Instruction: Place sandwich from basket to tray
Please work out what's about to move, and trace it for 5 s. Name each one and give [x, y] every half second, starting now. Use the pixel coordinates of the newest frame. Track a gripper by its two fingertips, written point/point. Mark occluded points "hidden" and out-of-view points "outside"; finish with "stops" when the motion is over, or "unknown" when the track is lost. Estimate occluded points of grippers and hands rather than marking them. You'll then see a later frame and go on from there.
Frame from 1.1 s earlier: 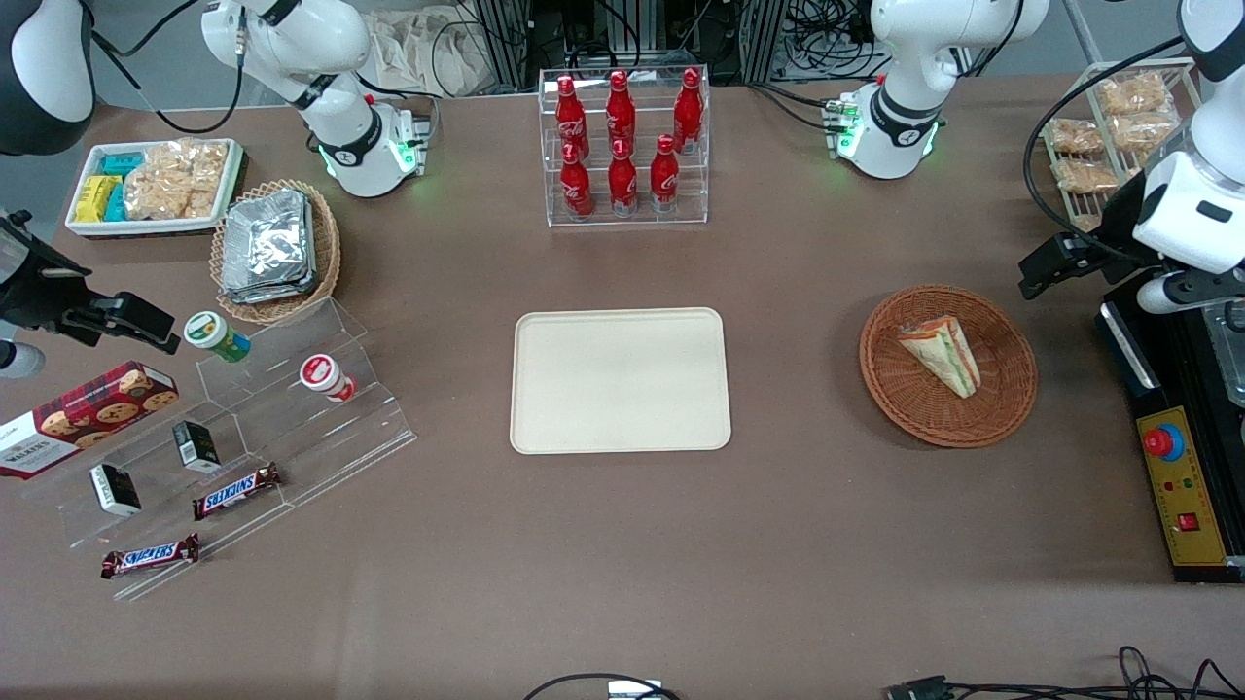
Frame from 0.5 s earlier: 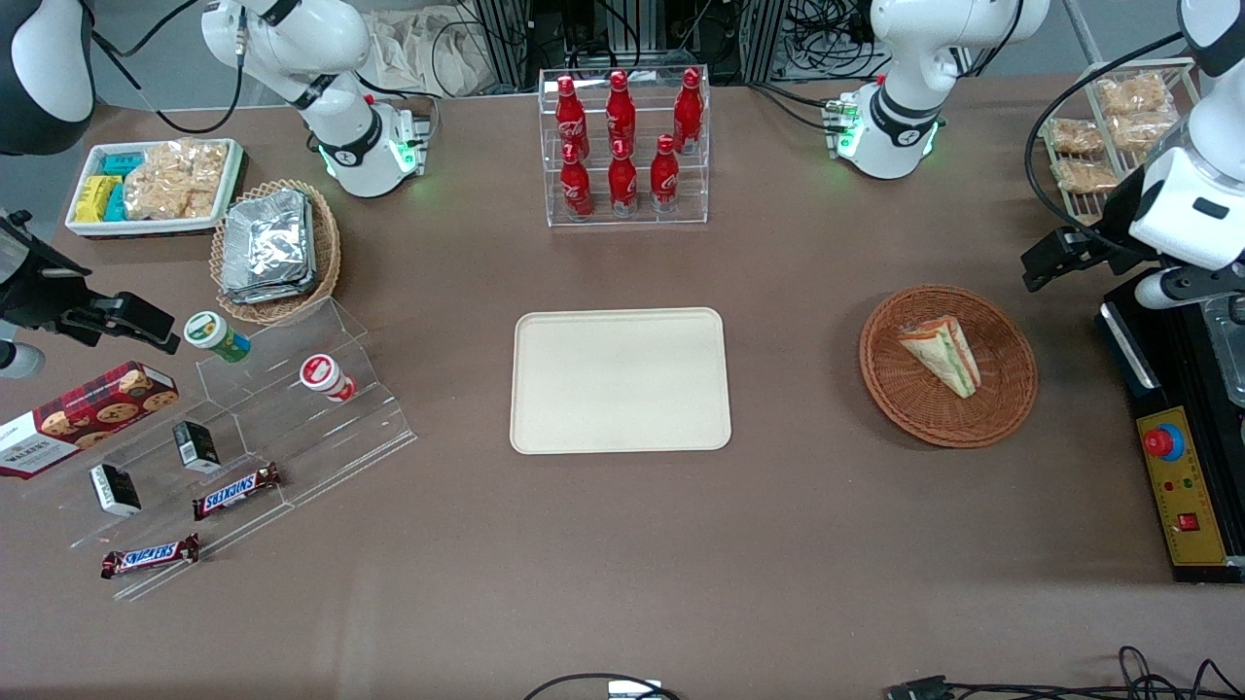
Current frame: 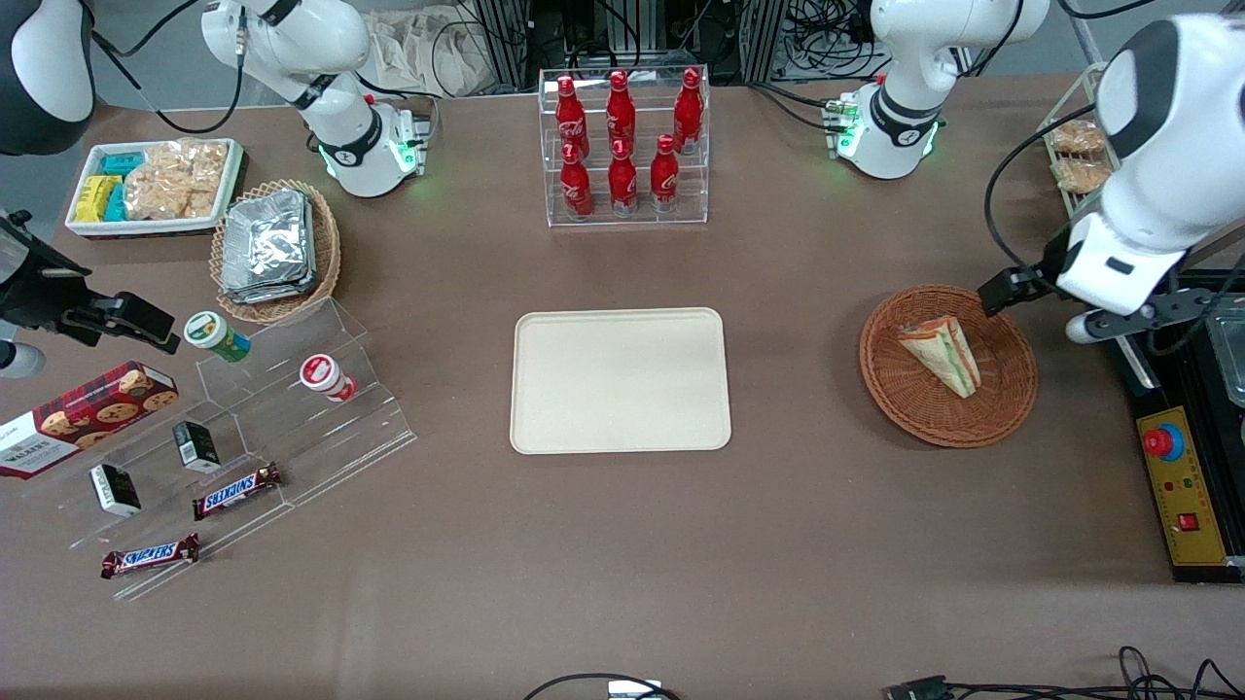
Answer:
wrapped triangular sandwich: [943, 354] [943, 354] [943, 354] [943, 354] [943, 358] [945, 355] [943, 306] [854, 287] [757, 335] [716, 388] [693, 389]
gripper: [988, 311]/[1055, 295] [959, 332]/[1012, 313] [942, 349]/[987, 331] [932, 363]/[974, 346] [935, 365]/[959, 354] [942, 361]/[957, 356] [978, 286]/[991, 283] [834, 257]/[847, 257] [750, 312]/[761, 313] [709, 378]/[718, 379] [692, 388]/[700, 388]

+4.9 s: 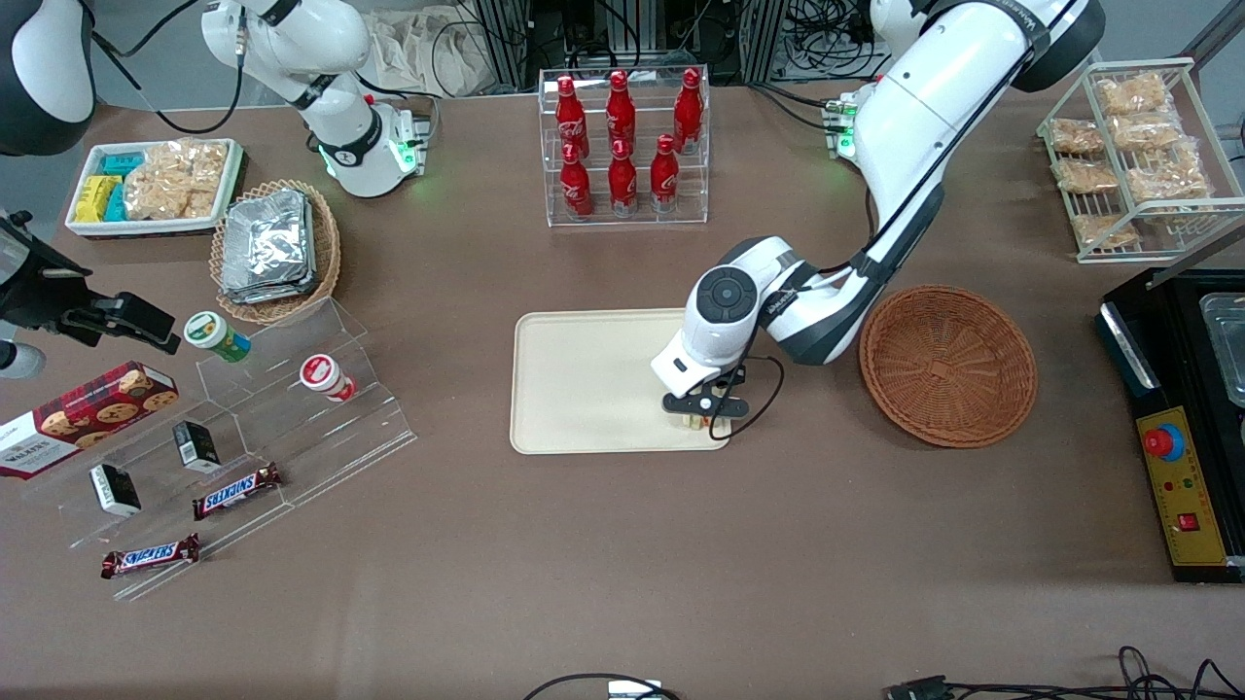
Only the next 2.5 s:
gripper: [694, 387]/[702, 388] [679, 388]/[701, 388] [652, 365]/[706, 360] [699, 336]/[767, 324] [866, 328]/[943, 318] [989, 296]/[1061, 284]

